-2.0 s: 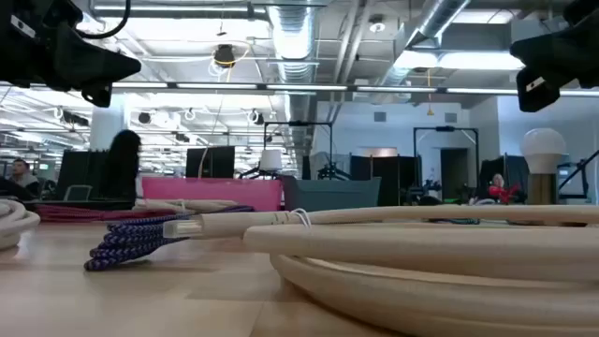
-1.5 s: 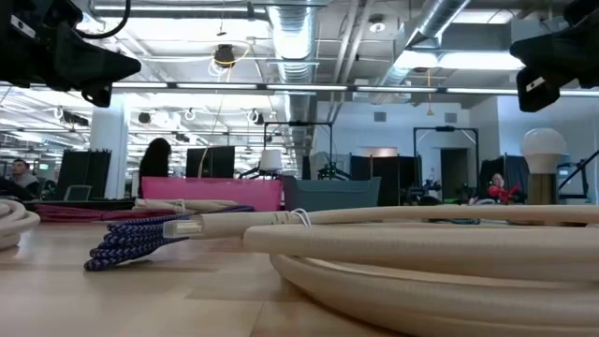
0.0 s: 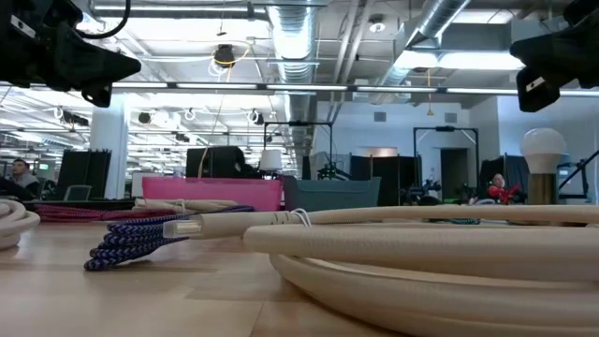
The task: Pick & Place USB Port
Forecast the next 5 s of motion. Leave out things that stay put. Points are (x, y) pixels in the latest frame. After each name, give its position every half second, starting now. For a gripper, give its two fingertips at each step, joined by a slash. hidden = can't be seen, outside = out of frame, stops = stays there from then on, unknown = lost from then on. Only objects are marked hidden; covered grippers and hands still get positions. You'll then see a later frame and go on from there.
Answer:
robot's left gripper: (140, 68)/(139, 67) (141, 68)/(140, 67) (141, 67)/(140, 66) (141, 65)/(140, 65) (142, 32)/(141, 31) (144, 17)/(143, 16) (169, 12)/(169, 10) (176, 4)/(176, 2) stops
robot's right gripper: (512, 51)/(512, 51) (512, 51)/(512, 51) (512, 50)/(512, 50) (512, 51)/(512, 51) (512, 23)/(512, 23) outside (483, 20)/(483, 20) (463, 7)/(463, 7) (470, 87)/(470, 87) (441, 121)/(441, 121) (441, 167)/(451, 169)

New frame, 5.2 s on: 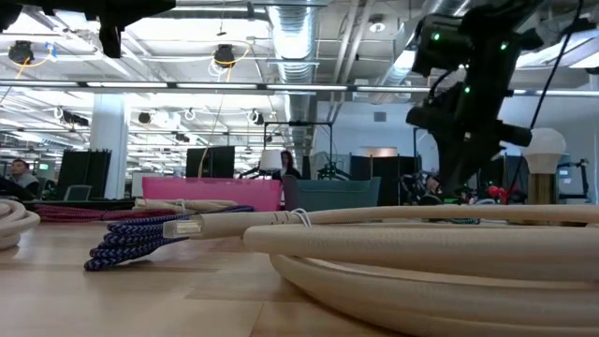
green braided cable: (449, 223) (449, 223) (449, 223) (451, 223) (428, 167) (398, 156) (368, 145) (343, 139) (337, 157) (330, 174) (330, 178)
robot's right gripper: (443, 184)/(459, 185) (437, 205)/(454, 206) (448, 224)/(461, 222) (453, 221)/(455, 221) (435, 165)/(435, 165) (403, 102)/(403, 102) (373, 119)/(373, 119) (351, 148)/(351, 148) (344, 173)/(344, 173) (344, 178)/(344, 178) (343, 178)/(344, 177)

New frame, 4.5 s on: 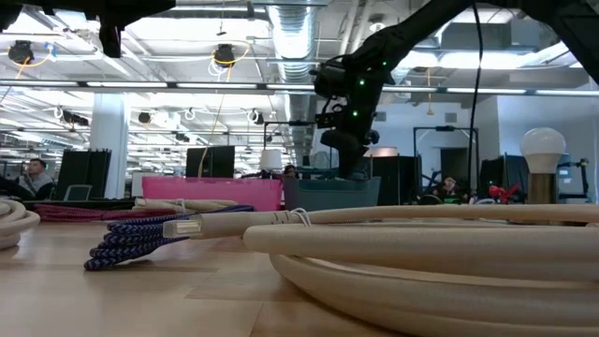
robot's right gripper: (344, 178)/(344, 178) (343, 178)/(344, 177) (341, 176)/(344, 175) (329, 100)/(331, 101) (365, 18)/(366, 23) (401, 2)/(401, 8) (424, 15)/(425, 21) (485, 31)/(485, 38) (591, 36)/(592, 45) outside (575, 34)/(573, 44)

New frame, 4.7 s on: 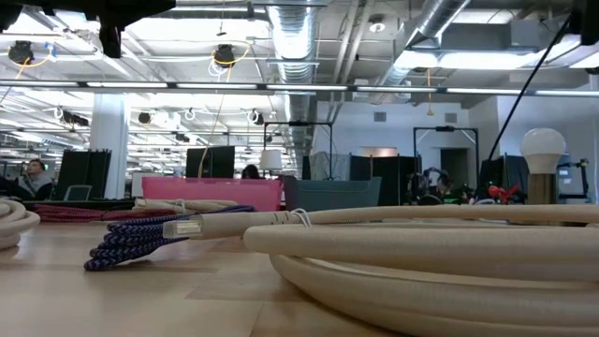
beige coiled cable: hidden hidden hidden hidden hidden hidden hidden (593, 155) (535, 103) (401, 51) (343, 25)
robot's left gripper: (176, 3)/(176, 1) (176, 2)/(176, 0) (176, 2)/(176, 0) (176, 2)/(176, 0) (176, 2)/(176, 0) (176, 2)/(176, 0) (176, 2)/(176, 0) (176, 2)/(176, 0) (176, 1)/outside outside outside
robot's right gripper: (591, 29)/(588, 39) outside outside outside outside outside outside outside (561, 119)/(561, 119) (418, 81)/(418, 81) (351, 50)/(351, 50)

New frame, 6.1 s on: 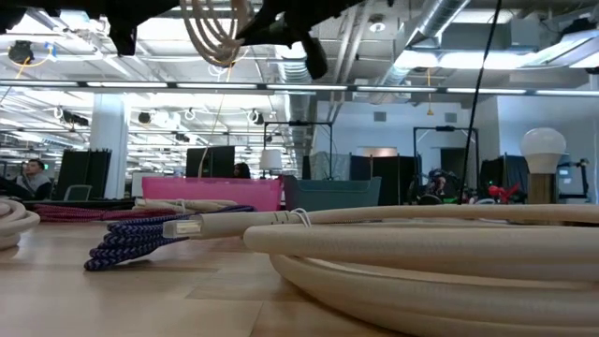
beige coiled cable: (215, 22) (214, 19) (213, 16) (212, 13) (218, 14) (220, 14) (220, 13) (220, 11) (222, 13) (223, 15) (214, 20)
robot's left gripper: outside outside outside outside (191, 7)/outside (194, 4)/outside outside outside outside outside outside
robot's right gripper: (240, 40)/(240, 40) (240, 44)/(240, 44) (238, 37)/(238, 37) (235, 32)/(235, 32) (235, 33)/(235, 33) (235, 35)/(235, 35) (233, 31)/(233, 31) (232, 31)/(232, 31) (232, 30)/(232, 30) (231, 32)/(231, 32) (227, 34)/(227, 34)

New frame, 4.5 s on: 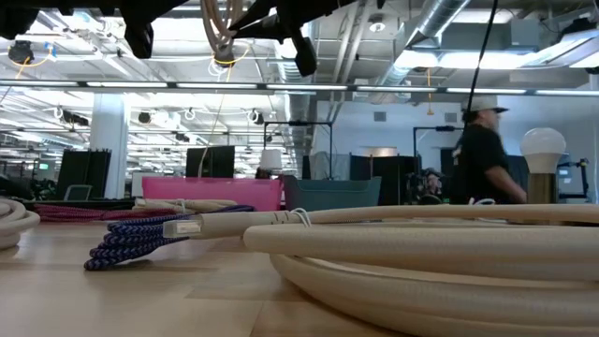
beige coiled cable: (223, 15) (214, 20) (217, 20) (212, 13) (194, 22) (192, 47) (201, 91) (211, 139) (211, 168) hidden hidden
robot's left gripper: outside outside outside outside outside (183, 26)/(184, 25) (202, 73)/(202, 72) (211, 121)/(212, 120) (207, 149)/(208, 148) (208, 144)/(213, 138) (214, 28)/(212, 21)
robot's right gripper: (231, 32)/(231, 32) (227, 34)/(227, 34) (228, 35)/(229, 37) outside outside outside outside outside stops

